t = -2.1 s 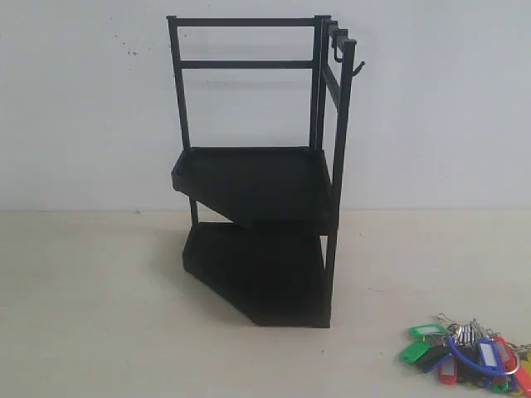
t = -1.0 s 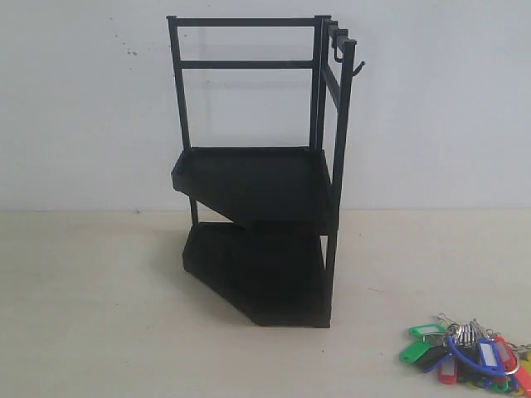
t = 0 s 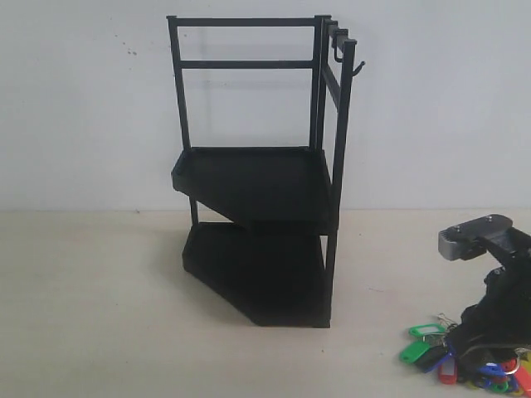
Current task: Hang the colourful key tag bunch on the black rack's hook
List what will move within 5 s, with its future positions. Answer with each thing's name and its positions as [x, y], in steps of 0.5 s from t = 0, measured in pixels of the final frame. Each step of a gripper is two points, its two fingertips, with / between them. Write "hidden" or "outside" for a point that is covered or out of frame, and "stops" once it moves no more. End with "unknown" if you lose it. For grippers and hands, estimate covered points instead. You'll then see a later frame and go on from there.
colourful key tag bunch: [470, 355] [468, 349] [466, 343] [464, 339] [463, 337] [463, 336] [463, 334] [464, 293] [466, 250] [479, 241] [487, 239]
black robot gripper: [447, 338]/[460, 362] [442, 345]/[458, 364] [437, 352]/[455, 367] [432, 356]/[449, 367] [426, 354]/[436, 365] [427, 336]/[435, 347] [434, 307]/[442, 318] [456, 228]/[465, 243] [465, 177]/[474, 194] [459, 169]/[470, 185] [457, 161]/[468, 177]

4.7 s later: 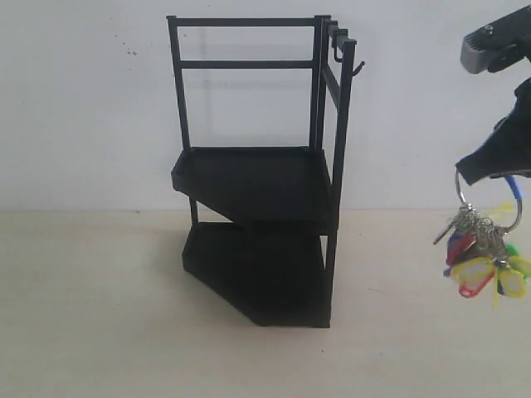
colourful key tag bunch: [487, 242] [486, 236] [486, 230] [463, 203] [426, 160] [393, 126] [376, 126] [358, 128] [350, 137] [339, 150] [341, 151]
black robot gripper: [457, 166]/[468, 182] [457, 158]/[468, 174] [458, 151]/[467, 166] [442, 120]/[449, 136] [414, 75]/[420, 91] [389, 38]/[393, 55] [370, 38]/[373, 55] [349, 37]/[351, 55] [333, 46]/[335, 65] [335, 47]/[364, 68] [445, 31]/[462, 65]

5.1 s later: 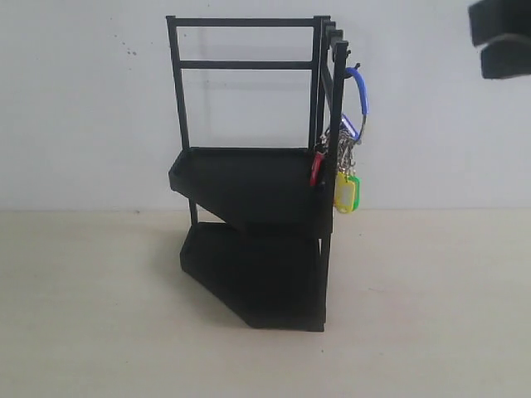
black robot gripper: [473, 27]/[485, 65] [483, 152]/[491, 192] [490, 228]/[495, 269] outside outside outside outside outside outside outside outside

